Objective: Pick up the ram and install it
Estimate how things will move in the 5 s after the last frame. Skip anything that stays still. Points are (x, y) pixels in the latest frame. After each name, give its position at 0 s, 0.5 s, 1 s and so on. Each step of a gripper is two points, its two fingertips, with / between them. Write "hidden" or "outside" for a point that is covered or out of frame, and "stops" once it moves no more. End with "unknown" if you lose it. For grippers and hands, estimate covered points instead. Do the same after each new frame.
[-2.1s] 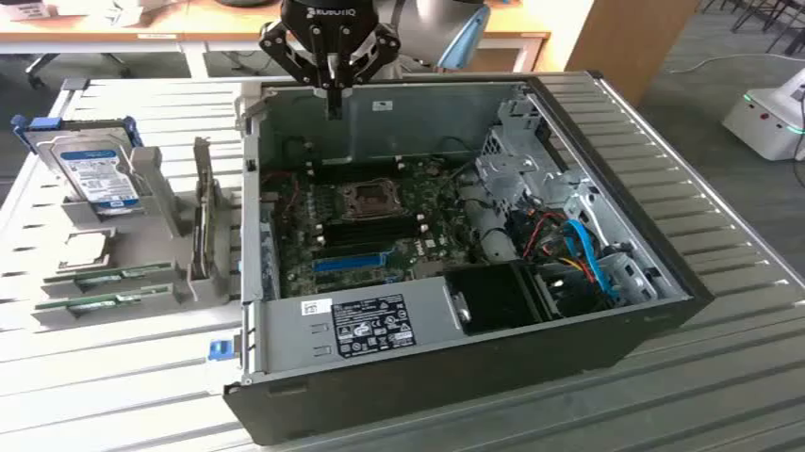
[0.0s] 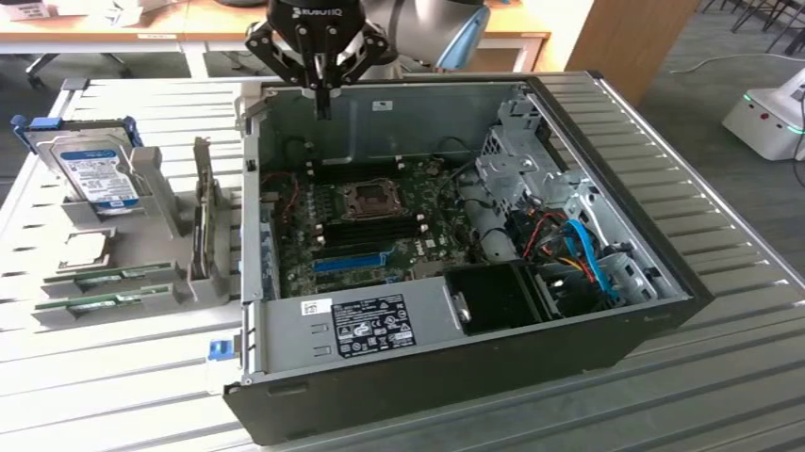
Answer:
black Robotiq gripper: (320, 119)/(327, 119) (310, 120)/(318, 120) (301, 120)/(308, 120) (291, 120)/(299, 120) (282, 121)/(289, 121) (273, 121)/(281, 121) (265, 122)/(273, 122) (257, 124)/(265, 123) (250, 125)/(258, 124) (242, 126)/(251, 126) (231, 127)/(240, 127)

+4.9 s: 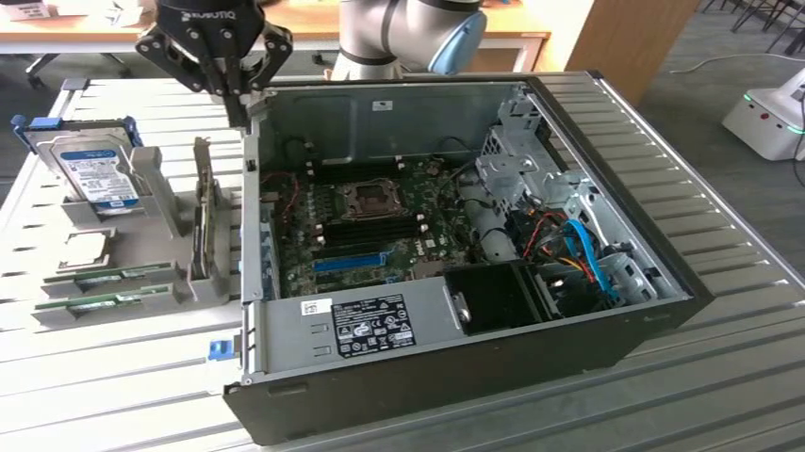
black Robotiq gripper: (234, 127)/(243, 127) (220, 128)/(229, 128) (207, 129)/(215, 129) (192, 131)/(201, 131) (180, 133)/(189, 132) (168, 135)/(177, 134) (156, 137)/(165, 136) (144, 140)/(153, 139) (133, 142)/(143, 141) (122, 145)/(132, 144) (115, 147)/(125, 147)

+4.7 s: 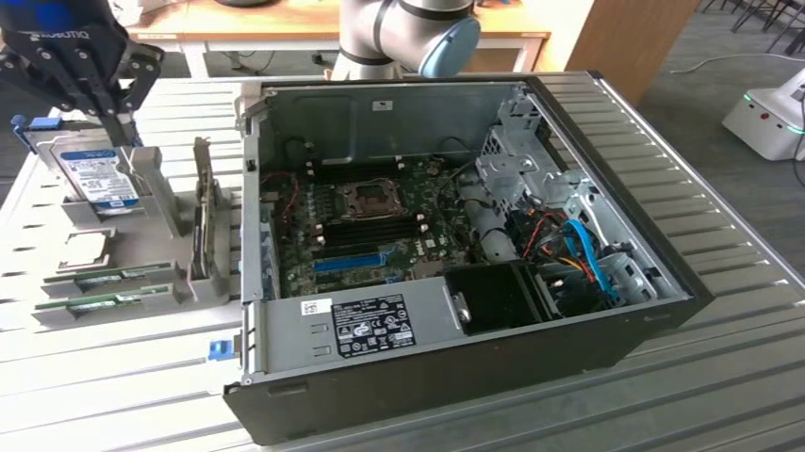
black Robotiq gripper: (118, 146)/(128, 146) (113, 148)/(123, 147) (110, 150)/(120, 149) (109, 152)/(119, 151) (109, 152)/(119, 151) (106, 152)/(116, 151) (95, 153)/(105, 151) (85, 153)/(95, 152) (75, 154)/(85, 152) (63, 154)/(73, 153) (61, 155)/(71, 154)

